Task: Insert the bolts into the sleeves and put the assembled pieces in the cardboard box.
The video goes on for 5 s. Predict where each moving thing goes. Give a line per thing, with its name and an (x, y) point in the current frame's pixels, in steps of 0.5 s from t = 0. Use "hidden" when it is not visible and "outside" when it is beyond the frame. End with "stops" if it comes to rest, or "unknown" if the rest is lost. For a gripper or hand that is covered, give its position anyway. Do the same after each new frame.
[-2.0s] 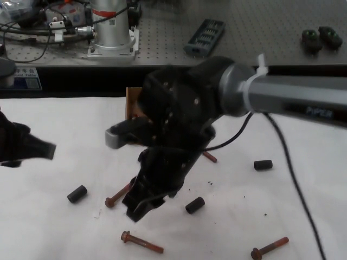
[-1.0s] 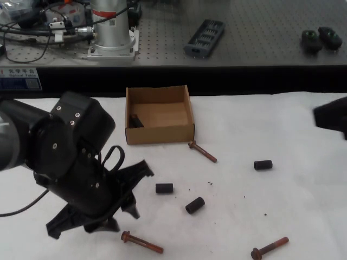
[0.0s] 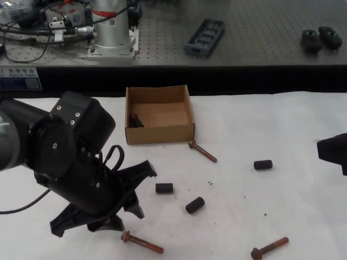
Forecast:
rusty flange bolt: (142, 242) (142, 242) (142, 242) (142, 242) (142, 242) (142, 242) (142, 242) (142, 242) (142, 241) (141, 231) (135, 214)
robot's left gripper: (126, 218) (130, 216) (141, 209) (144, 210) (137, 224) (95, 206) (53, 184) (28, 230) (15, 227) (3, 233) (17, 226)
robot's right gripper: (345, 144) (345, 143) (345, 143) (345, 140) (313, 159) (229, 246) (165, 229) (159, 230) (149, 237) (151, 232) (136, 208)

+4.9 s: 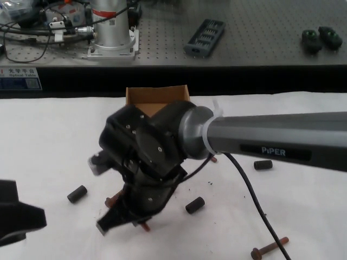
rusty flange bolt: (135, 214) (136, 211) (123, 229) (122, 237) (122, 237) (122, 237) (122, 237) (126, 234) (137, 226) (147, 218) (125, 174)
robot's left gripper: (14, 231) (19, 220) (21, 220) (13, 217) (66, 220) (105, 224) (113, 210) (114, 226) (119, 237) (125, 238) (136, 146)
robot's right gripper: (137, 213) (133, 216) (121, 227) (150, 212) (219, 157) (272, 174) (277, 192) (273, 187) (271, 184) (271, 184) (242, 198)

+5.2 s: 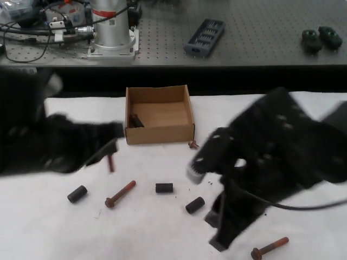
rusty flange bolt: (108, 147) (71, 153) (60, 148) stops
black cylindrical sleeve: (164, 188) (164, 188) (164, 188) (164, 188) (164, 186) (179, 183) hidden hidden (189, 258) (188, 231) (188, 214)
black cylindrical sleeve: (195, 205) (195, 205) (195, 205) (195, 205) (195, 205) (210, 215) hidden hidden hidden hidden (219, 222)
robot's left gripper: (114, 143) (67, 155) (55, 150) stops
robot's right gripper: (219, 210) (177, 171) (178, 181) (176, 186) (175, 184) (196, 183) (240, 252) outside (205, 259) (191, 217) (198, 215)

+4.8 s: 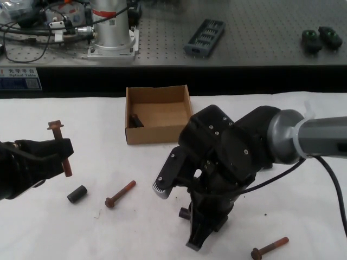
rusty flange bolt: (61, 148) (61, 148) (61, 148) (61, 148) (61, 148) (61, 148) (61, 149) (77, 118) (93, 86) (121, 85) (149, 85)
black cylindrical sleeve: (188, 214) hidden hidden hidden hidden hidden hidden hidden (188, 165) (185, 157) (183, 149)
robot's left gripper: (55, 150) (55, 150) (55, 150) (55, 150) (55, 150) (55, 150) (55, 150) (62, 137) (90, 89) (142, 72) (161, 88)
robot's right gripper: (198, 215) (195, 211) (197, 221) (205, 227) (189, 208) (187, 216) (184, 222) (186, 171) (192, 160) (184, 150) (187, 141)

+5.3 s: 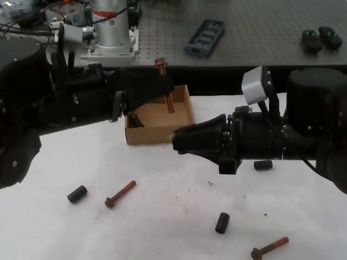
rusty flange bolt: (165, 85) (170, 109) (171, 127) (168, 128) (172, 131) (175, 132) (175, 133) (176, 134) (175, 138) stops
black cylindrical sleeve: (181, 144) (184, 160) (186, 172) (186, 169) (186, 170) (184, 173) (179, 178) (176, 181) (176, 182) (177, 181) (179, 176)
robot's left gripper: (161, 88) (158, 120) (166, 127) (163, 136) (167, 130) (170, 133) (170, 134) (171, 135) (172, 138) (172, 142) (171, 144)
robot's right gripper: (187, 138) (185, 147) (193, 173) (192, 165) (191, 165) (190, 167) (181, 175) (181, 175) (181, 175) (182, 174) (182, 168)

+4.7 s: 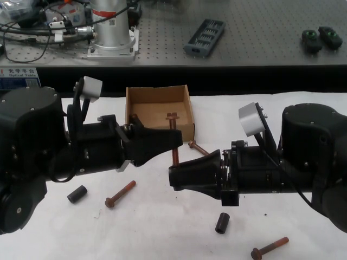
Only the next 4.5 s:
rusty flange bolt: (174, 140) (175, 140) (177, 141) (191, 148) (180, 118) (164, 102) (163, 111) (156, 116) (145, 121) (145, 121)
black cylindrical sleeve: (177, 180) (180, 173) (183, 166) (192, 147) (180, 113) (163, 99) (163, 108) (157, 116) (144, 119) (144, 119)
robot's left gripper: (172, 142) (172, 146) (173, 144) (173, 147) (102, 130) (76, 157) (78, 170) (84, 172) stops
robot's right gripper: (182, 173) (183, 168) (191, 156) (199, 143) (190, 105) (165, 94) (166, 103) (167, 99) (196, 97) (210, 134)

